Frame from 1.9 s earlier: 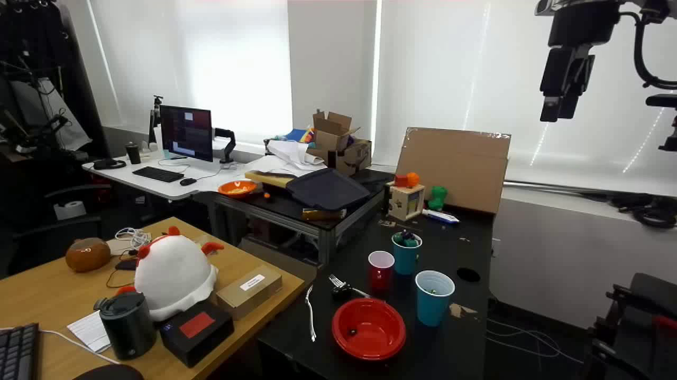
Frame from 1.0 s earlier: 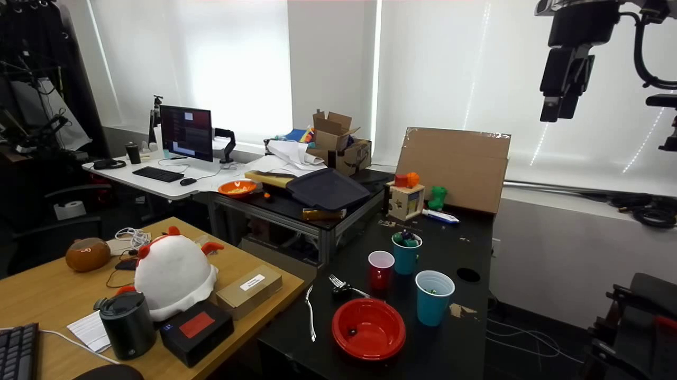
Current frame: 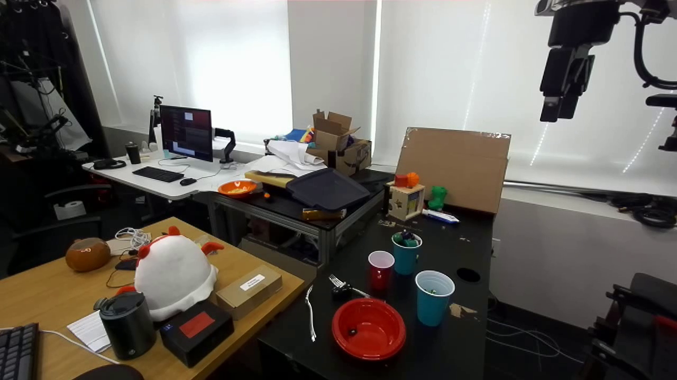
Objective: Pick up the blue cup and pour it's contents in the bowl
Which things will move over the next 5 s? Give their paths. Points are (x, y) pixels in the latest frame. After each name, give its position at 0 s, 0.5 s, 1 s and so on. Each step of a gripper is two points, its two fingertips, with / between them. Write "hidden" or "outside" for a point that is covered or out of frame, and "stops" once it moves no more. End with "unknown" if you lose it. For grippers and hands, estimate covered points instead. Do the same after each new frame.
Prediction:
gripper: (561, 118)/(547, 121) (561, 118)/(547, 121) (561, 118)/(547, 121) (560, 119)/(545, 122) (532, 127)/(515, 130) (512, 148)/(492, 152) (500, 172)/(480, 179) (493, 201)/(474, 209) (484, 220)/(469, 232) (472, 228)/(457, 243) (466, 240)/(451, 254)

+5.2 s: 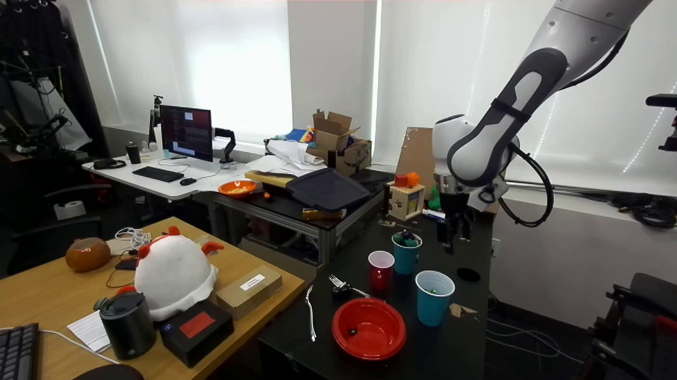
gripper: (466, 238)/(450, 252) (466, 240)/(450, 254) (459, 253)/(441, 264) (460, 270)/(441, 278) (451, 282)/(432, 289) (445, 277)/(428, 286) (447, 280)/(432, 291) (450, 268)/(436, 281) (455, 272)/(441, 285) (448, 274)/(440, 281) (439, 277)/(438, 277)

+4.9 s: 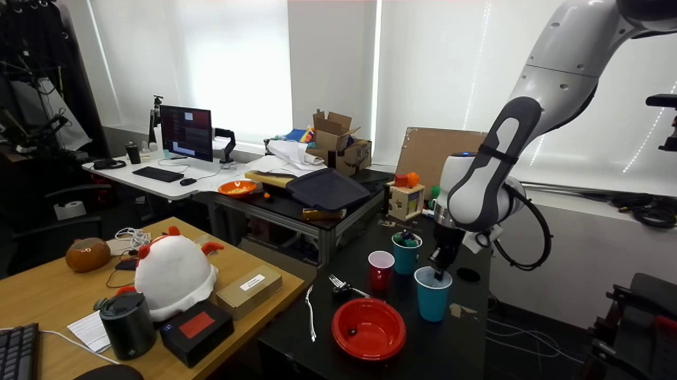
blue plastic cup: (433, 293) (430, 294) (419, 302) (415, 300) (411, 299) (406, 297) (405, 289) (408, 289) (406, 292) (408, 287) (411, 286)
pile of wrapped candies: (432, 300) (430, 300) (419, 307) (416, 305) (412, 303) (408, 301) (407, 294) (410, 293) (408, 296) (410, 291) (412, 289)
gripper: (440, 276)/(439, 278) (436, 277)/(436, 277) (425, 284)/(424, 285) (418, 284)/(417, 285) (415, 281)/(414, 282) (411, 278)/(410, 279) (410, 271)/(409, 272) (413, 269)/(412, 270) (410, 275)/(409, 276) (411, 268)/(410, 270) (415, 265)/(414, 267)

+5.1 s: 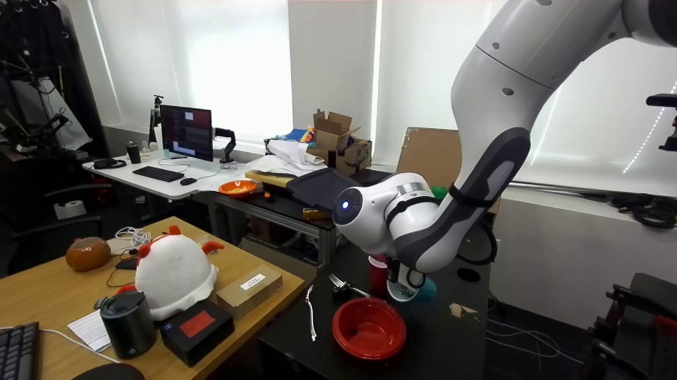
blue plastic cup: (411, 286) (410, 283) (408, 280) (408, 279) (408, 279) (408, 279) (408, 279) (407, 279) (403, 277) (399, 275) (403, 271)
gripper: (414, 268)/(413, 269) (410, 268)/(409, 270) (411, 259)/(410, 260) (410, 260)/(409, 261) (410, 260)/(409, 262) (410, 260)/(409, 262) (410, 260)/(409, 262) (411, 260)/(410, 262) (411, 252)/(410, 253) (401, 255)/(400, 256) (397, 258)/(396, 260)

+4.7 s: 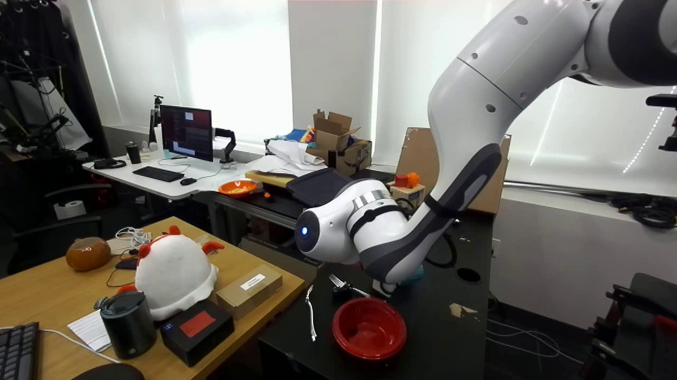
blue plastic cup: (398, 274) (405, 269) (413, 265) (416, 265) (415, 262) (409, 257) (404, 254) (400, 254) stops
gripper: (399, 255)/(398, 256) (399, 261)/(398, 262) (402, 267)/(401, 269) (407, 258)/(406, 259) (409, 248)/(409, 250) (402, 247)/(402, 249) (389, 242)/(389, 244) stops

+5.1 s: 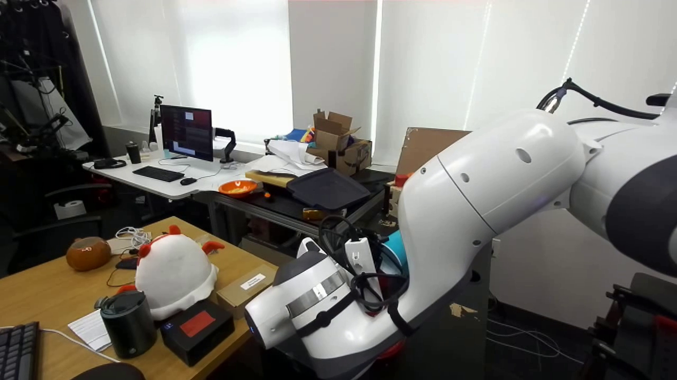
blue plastic cup: (398, 253) (398, 252) (391, 249) (391, 254) (403, 264) (410, 268) (417, 273) (426, 277) (432, 277) (427, 274) (425, 279)
gripper: (385, 239)/(386, 241) (384, 238)/(385, 240) (380, 235)/(380, 237) (381, 240)/(381, 242) (392, 245)/(392, 247) (405, 246)/(404, 248) (420, 253)/(419, 254) (431, 261)/(430, 262) (441, 264)/(439, 265) (438, 263)/(436, 263) (437, 270)/(436, 271)

